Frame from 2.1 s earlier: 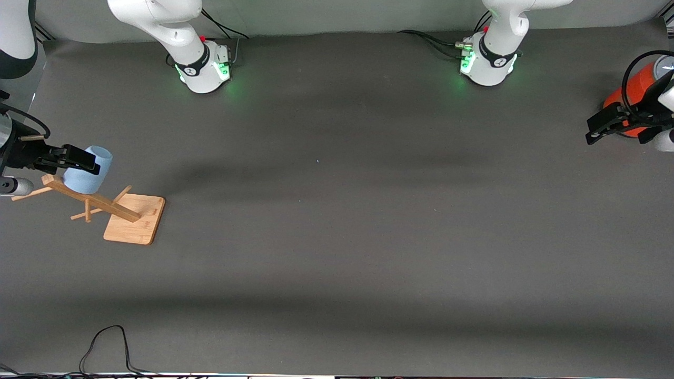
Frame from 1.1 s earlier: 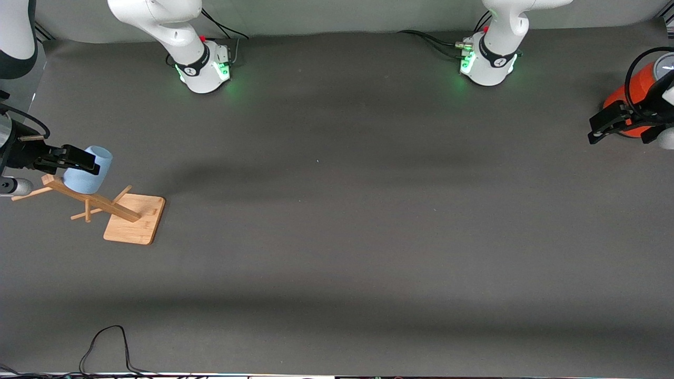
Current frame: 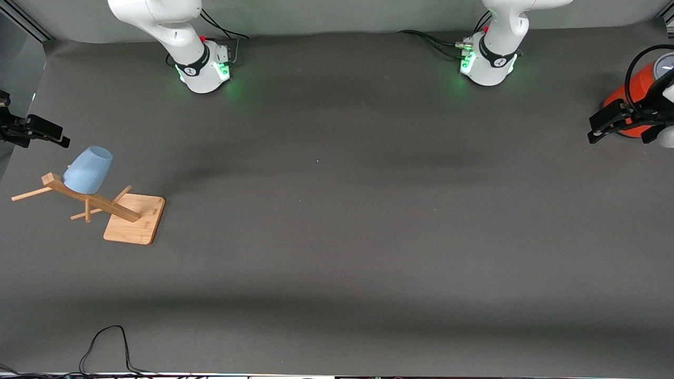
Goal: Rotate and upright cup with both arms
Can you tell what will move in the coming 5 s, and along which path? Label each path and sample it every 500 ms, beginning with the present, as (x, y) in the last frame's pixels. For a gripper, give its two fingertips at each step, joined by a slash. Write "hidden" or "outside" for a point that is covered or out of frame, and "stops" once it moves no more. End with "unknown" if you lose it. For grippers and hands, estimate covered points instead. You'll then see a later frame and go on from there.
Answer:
light blue cup: (88, 169) (88, 169) (88, 169) (88, 169) (88, 168) (88, 167) (89, 165) (95, 158) (131, 142) (167, 126) (217, 119)
robot's right gripper: (30, 144)/(67, 144) (39, 139)/(69, 152) (49, 137)/(65, 164) (67, 152)/(82, 178) (74, 155)/(90, 180) (81, 159)/(95, 182) (83, 161)/(96, 181) (84, 152)/(98, 172) (87, 133)/(102, 152) (132, 117)/(146, 138) (209, 111)/(223, 133)

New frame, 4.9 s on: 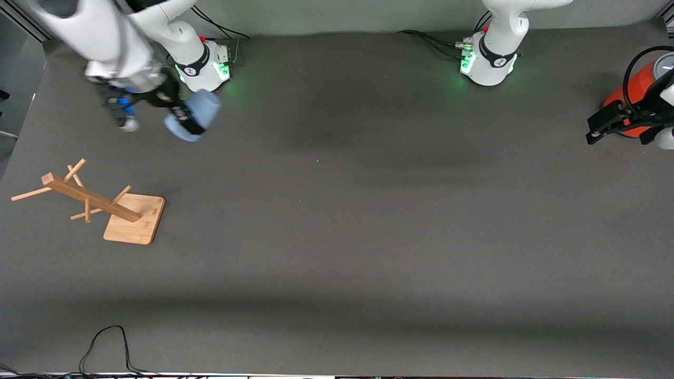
light blue cup: (193, 115) (276, 129) (318, 145) (350, 162) (363, 172) stops
robot's left gripper: (591, 140)/(640, 140) (590, 139)/(639, 139) (594, 142)/(642, 141) (598, 150)/(644, 147) (595, 148)/(641, 146) (587, 154)/(632, 151) (578, 155)/(621, 153) (550, 158)/(592, 155) (485, 157)/(525, 150) (409, 146)/(446, 136) (357, 145)/(385, 136)
robot's right gripper: (184, 110)/(199, 132) (270, 120)/(281, 144) (327, 137)/(330, 161) (355, 153)/(354, 175) (358, 163)/(356, 183) (359, 161)/(357, 185) (361, 150)/(358, 176) (305, 123)/(311, 156) (178, 123)/(202, 152) (87, 141)/(124, 153) (56, 163)/(96, 163)

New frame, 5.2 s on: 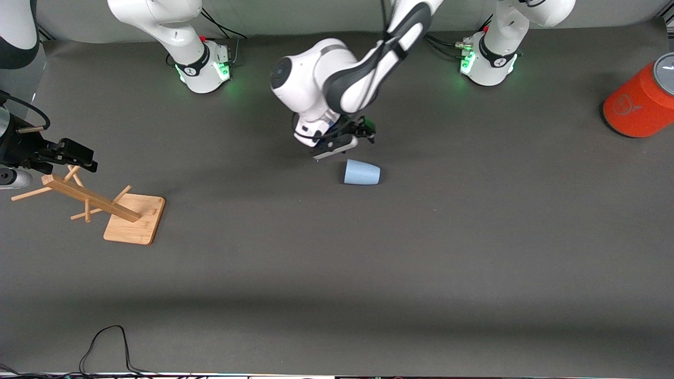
light blue cup: (362, 173) (362, 173) (362, 173) hidden hidden hidden hidden (346, 162) stops
robot's left gripper: (346, 150)/(373, 141) (340, 165)/(364, 155) (348, 169)/(363, 162) (354, 168)/(359, 166) (357, 168)/(358, 167) (368, 168)/(370, 167) (364, 162)/(366, 161) (355, 156)/(356, 156) (350, 161)/(367, 151) (372, 165)/(401, 152) (480, 160)/(518, 154)

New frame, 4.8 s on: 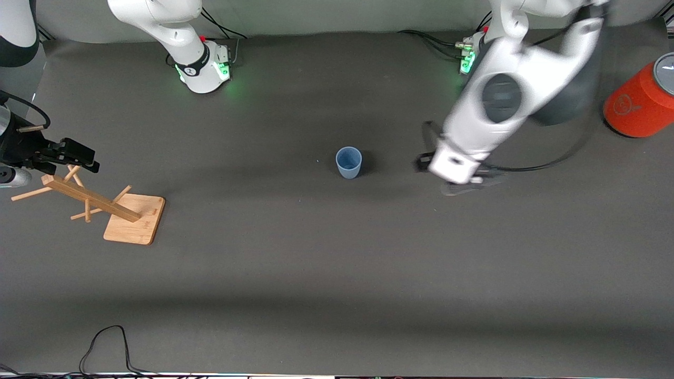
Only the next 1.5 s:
robot's left gripper: (426, 168)/(460, 158) (524, 151)/(565, 148) (578, 135)/(623, 135) (576, 130)/(622, 131)

